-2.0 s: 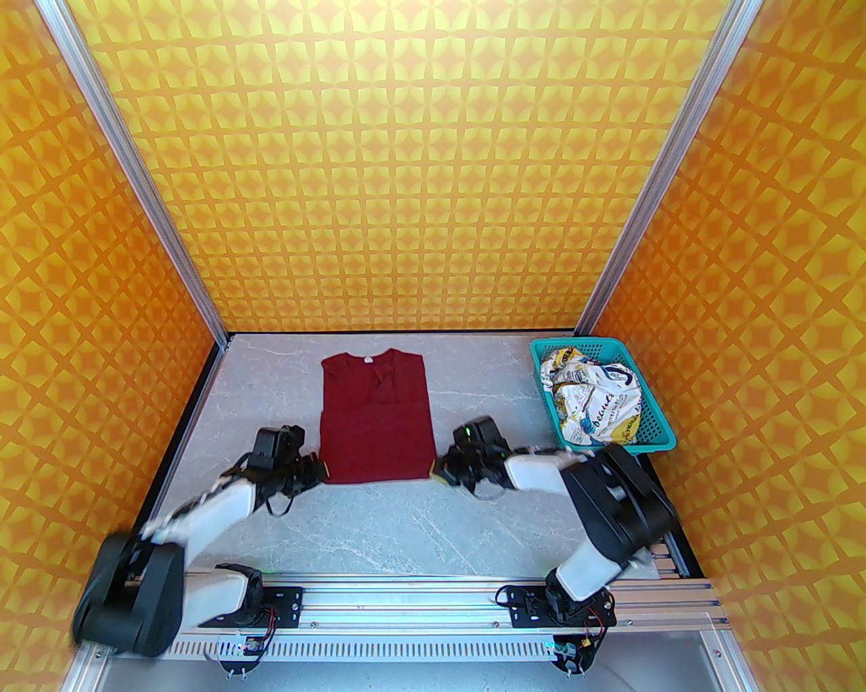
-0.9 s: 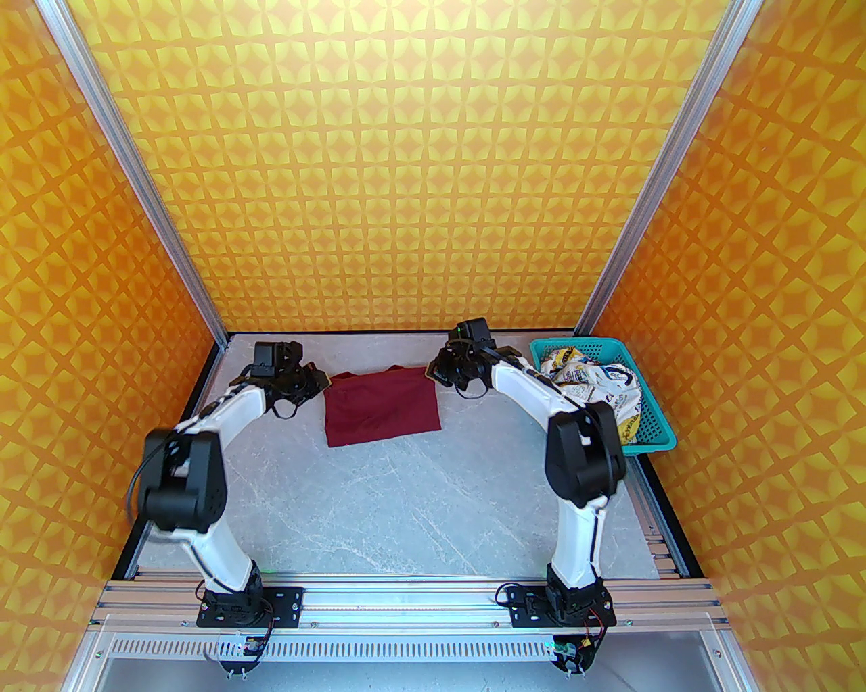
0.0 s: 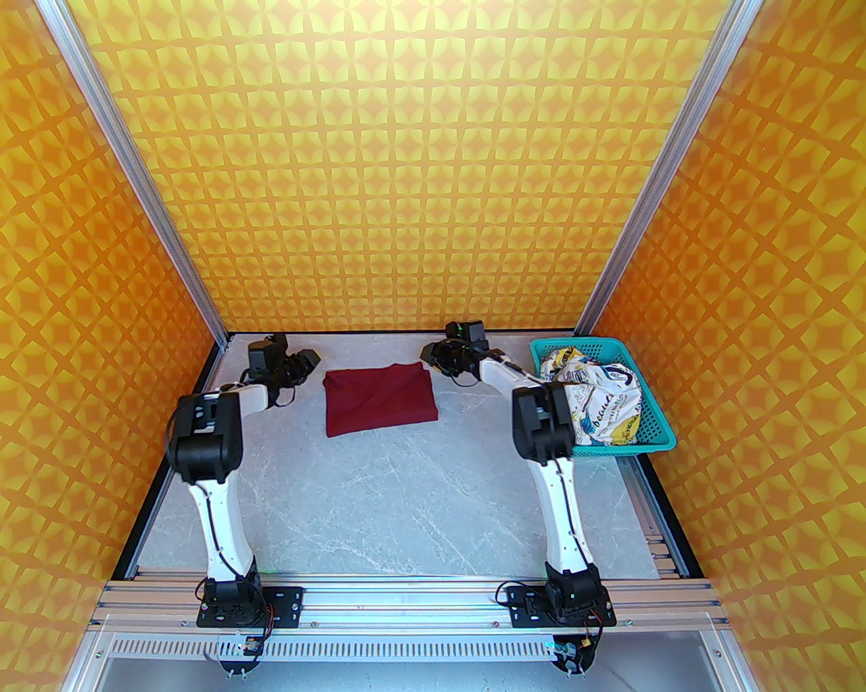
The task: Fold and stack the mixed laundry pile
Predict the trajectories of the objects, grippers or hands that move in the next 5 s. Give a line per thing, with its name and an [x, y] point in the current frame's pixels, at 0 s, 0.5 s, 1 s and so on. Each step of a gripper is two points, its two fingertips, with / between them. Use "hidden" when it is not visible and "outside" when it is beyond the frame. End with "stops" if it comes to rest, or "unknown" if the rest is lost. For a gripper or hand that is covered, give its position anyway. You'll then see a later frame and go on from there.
dark red shirt: [380, 399] [380, 399] [380, 399] [380, 399] [381, 398] [382, 396] [383, 396] [376, 397] [364, 398] [352, 401] [308, 383]
left gripper: [318, 355]/[314, 368] [304, 388]/[300, 401] [301, 396]/[292, 413] [297, 403]/[283, 425] [303, 407]/[289, 432] [322, 405]/[319, 431] [334, 392]/[329, 420] [332, 387]/[331, 400] [324, 380]/[325, 386] [313, 379]/[315, 386] [275, 358]/[277, 364]
right gripper: [422, 350]/[424, 362] [369, 403]/[375, 416] [354, 411]/[359, 424] [339, 419]/[344, 431] [332, 422]/[335, 432] [336, 418]/[338, 424] [337, 419]/[340, 426] [355, 413]/[359, 424] [392, 408]/[394, 421] [404, 412]/[405, 424] [414, 395]/[415, 410]

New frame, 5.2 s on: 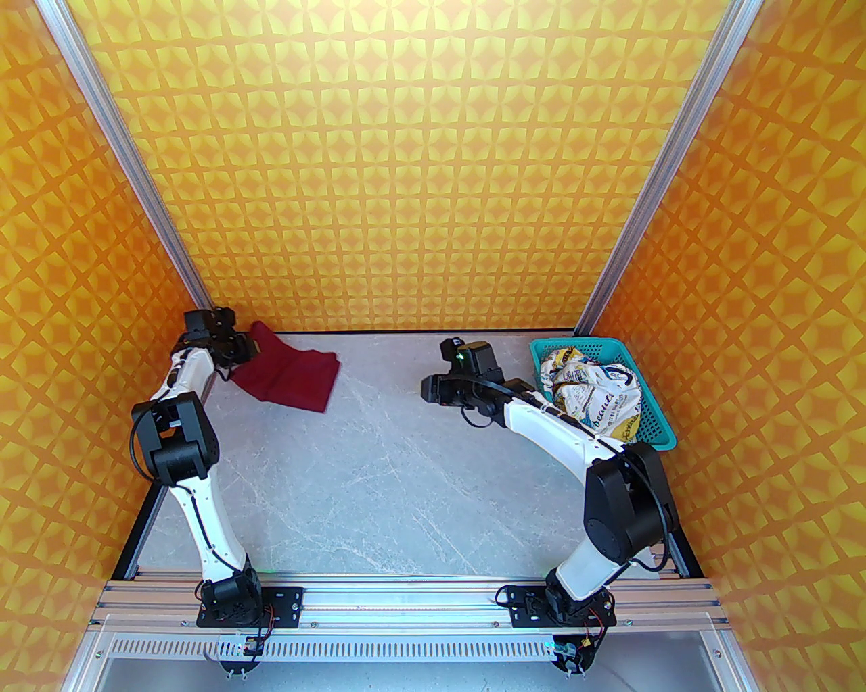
dark red shirt: [284, 370] [269, 365] [262, 367] [260, 368] [261, 366] [258, 358] stops
white, yellow and blue printed shorts: [591, 397] [591, 397] [591, 397] [591, 397] [591, 397] [591, 397] [591, 397] [590, 392] [587, 383] [504, 381] [424, 411]
left gripper: [256, 345]/[257, 351] [235, 349]/[237, 355] [226, 343]/[222, 355] [261, 354]/[258, 367] [286, 369]/[285, 378] [281, 365]/[279, 372] [299, 351]/[298, 361] [334, 364]/[333, 374] [367, 394]/[367, 403] [367, 395]/[367, 405] [360, 411]/[359, 425]
right gripper: [421, 384]/[422, 399] [436, 393]/[437, 408] [439, 396]/[440, 411] [445, 396]/[447, 411] [453, 395]/[454, 410] [477, 386]/[478, 401] [529, 372]/[529, 387] [566, 362]/[565, 375] [584, 354]/[585, 364] [522, 347]/[523, 357] [434, 369]/[435, 382]

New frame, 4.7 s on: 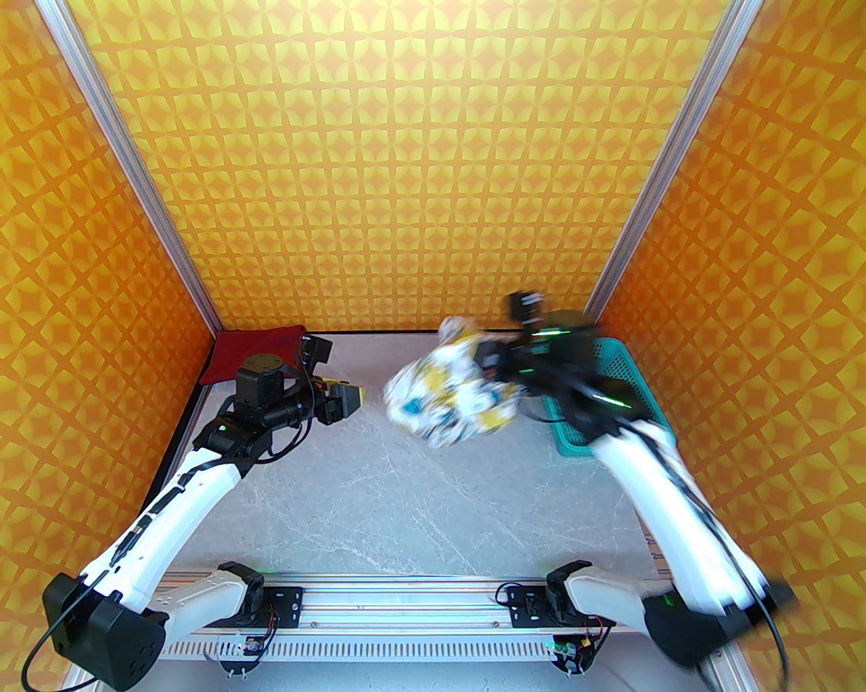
white, yellow and blue printed shorts: [451, 388] [406, 427] [406, 427] [405, 428] [404, 429] [403, 430] [399, 466] [399, 465] [400, 463] [397, 448] [390, 392]
left gripper: [361, 392]/[361, 403] [359, 424]/[357, 439] [384, 446]/[379, 463] [380, 434]/[374, 451] [357, 399]/[353, 413] [334, 365]/[332, 376] [368, 432]/[363, 447] [397, 476]/[388, 491] [389, 471]/[382, 484] [360, 415]/[355, 427] [307, 349]/[306, 358]
right gripper: [476, 351]/[478, 362] [406, 381]/[407, 395] [444, 403]/[444, 418] [463, 402]/[463, 416] [470, 386]/[471, 398] [478, 369]/[479, 380] [448, 420]/[448, 436] [430, 463]/[432, 479] [440, 465]/[442, 476] [461, 409]/[462, 421] [491, 342]/[491, 353]

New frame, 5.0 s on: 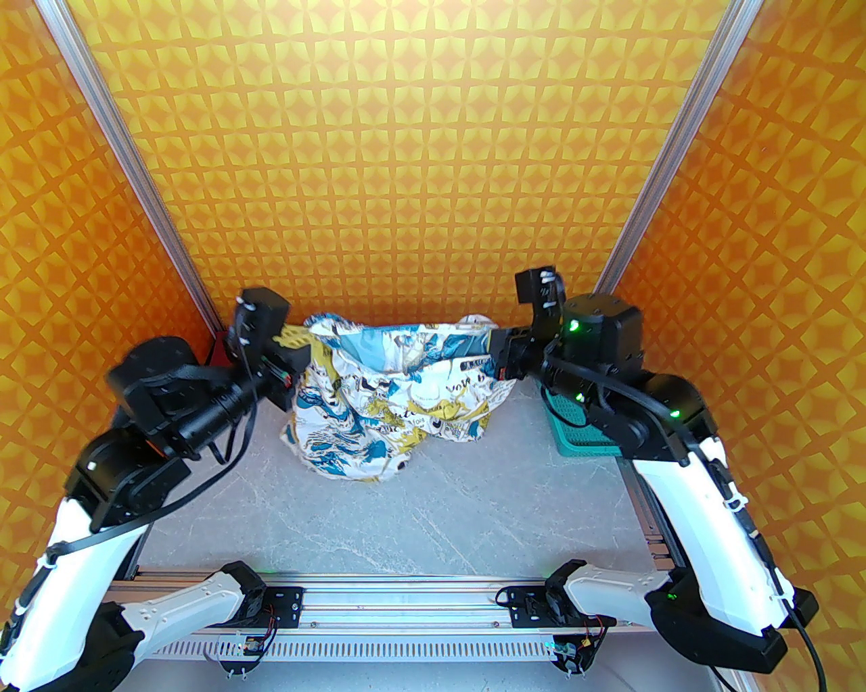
white, yellow and blue printed shorts: [390, 392] [392, 365] [419, 315] [422, 376] [424, 401] [421, 409] [417, 422] [416, 420] [416, 421] [421, 434] [424, 436]
left gripper: [307, 349]/[306, 358] [348, 272]/[346, 282] [336, 327]/[334, 338] [373, 414]/[371, 426] [383, 445]/[381, 456] [373, 439]/[371, 451] [363, 435]/[360, 449] [361, 435]/[360, 444] [346, 426]/[345, 436] [338, 461]/[337, 471] [341, 468]/[340, 480]
right gripper: [491, 342]/[491, 353] [461, 281]/[463, 292] [487, 312]/[487, 323] [473, 399]/[473, 410] [462, 436]/[462, 447] [444, 439]/[444, 451] [419, 441]/[421, 454] [435, 430]/[436, 439] [438, 460]/[439, 470] [478, 461]/[478, 471] [489, 473]/[489, 484]

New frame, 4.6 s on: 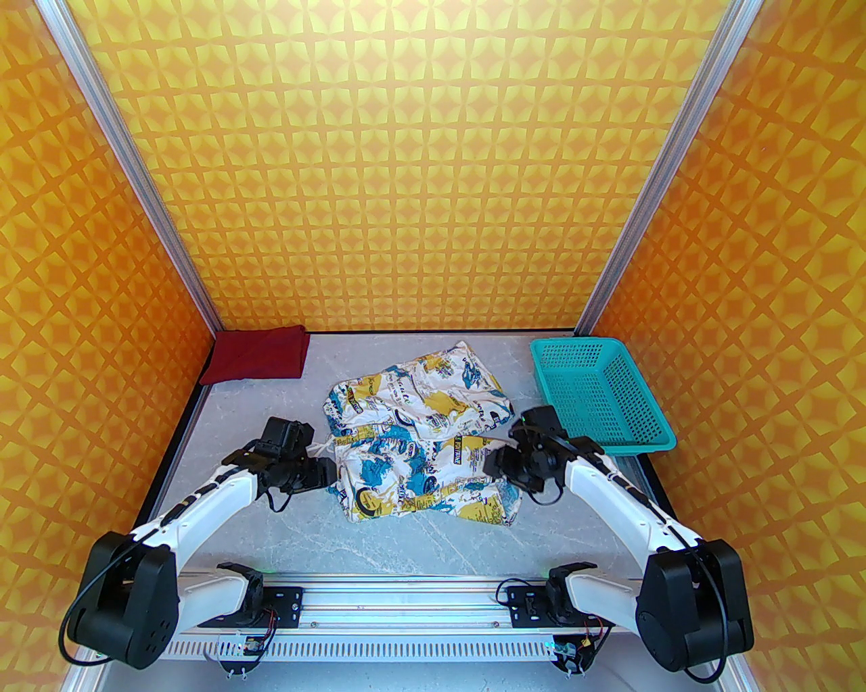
white, yellow and blue printed shorts: [422, 437] [424, 436] [427, 436] [429, 435] [429, 432] [421, 411] [385, 373] [384, 368] [388, 296] [374, 362] [384, 371]
left gripper: [337, 468]/[336, 478] [342, 469]/[341, 480] [347, 469]/[346, 482] [352, 470]/[352, 484] [356, 464]/[356, 475] [333, 410]/[333, 420] [291, 348]/[291, 357] [297, 318]/[298, 327] [276, 265]/[277, 274] [244, 304]/[246, 315] [284, 278]/[285, 288]
right gripper: [486, 461]/[486, 472] [490, 477]/[490, 487] [495, 492]/[494, 502] [499, 508]/[498, 518] [498, 492]/[497, 502] [503, 415]/[503, 424] [523, 331]/[521, 340] [516, 307]/[515, 317] [534, 257]/[532, 266] [572, 288]/[567, 297] [534, 266]/[530, 275]

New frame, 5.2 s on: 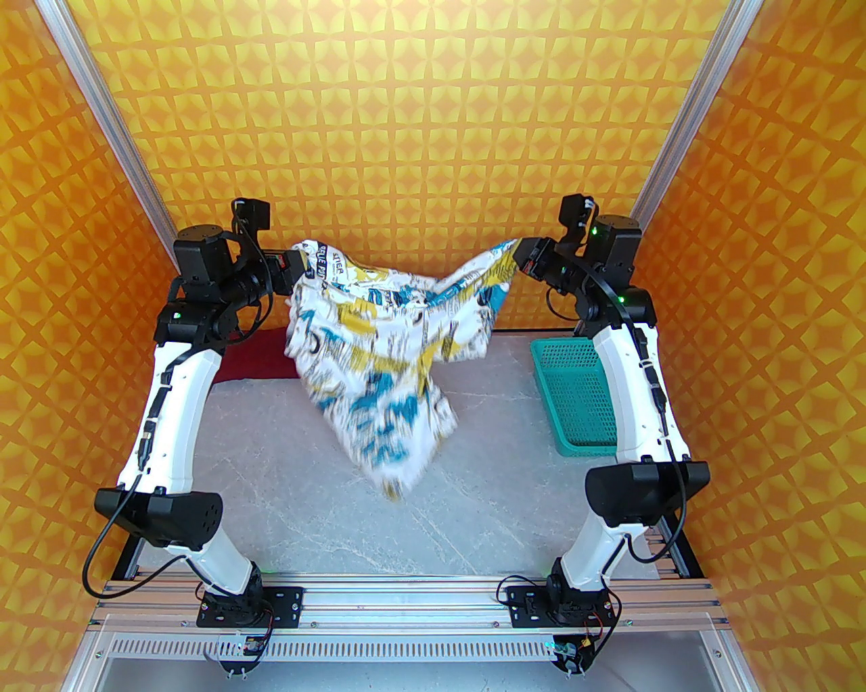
white, yellow and blue printed shorts: [387, 349] [388, 383] [387, 410] [386, 419] [388, 425] [393, 434] [398, 442] [403, 450] [405, 458] stops
left gripper: [303, 258]/[304, 268] [312, 383]/[313, 393] [319, 435]/[320, 447] [329, 415]/[329, 427] [337, 404]/[335, 413] [343, 420]/[341, 428] [350, 444]/[349, 453] [357, 468]/[356, 477] [344, 427]/[343, 437] [334, 399]/[332, 408] [333, 391]/[332, 401]
right gripper: [518, 249]/[516, 258] [508, 374]/[506, 384] [490, 426]/[488, 438] [454, 430]/[453, 442] [454, 465]/[453, 475] [465, 482]/[463, 492] [463, 476]/[462, 485] [461, 469]/[461, 478] [450, 415]/[449, 427] [451, 380]/[451, 391] [467, 382]/[467, 392]

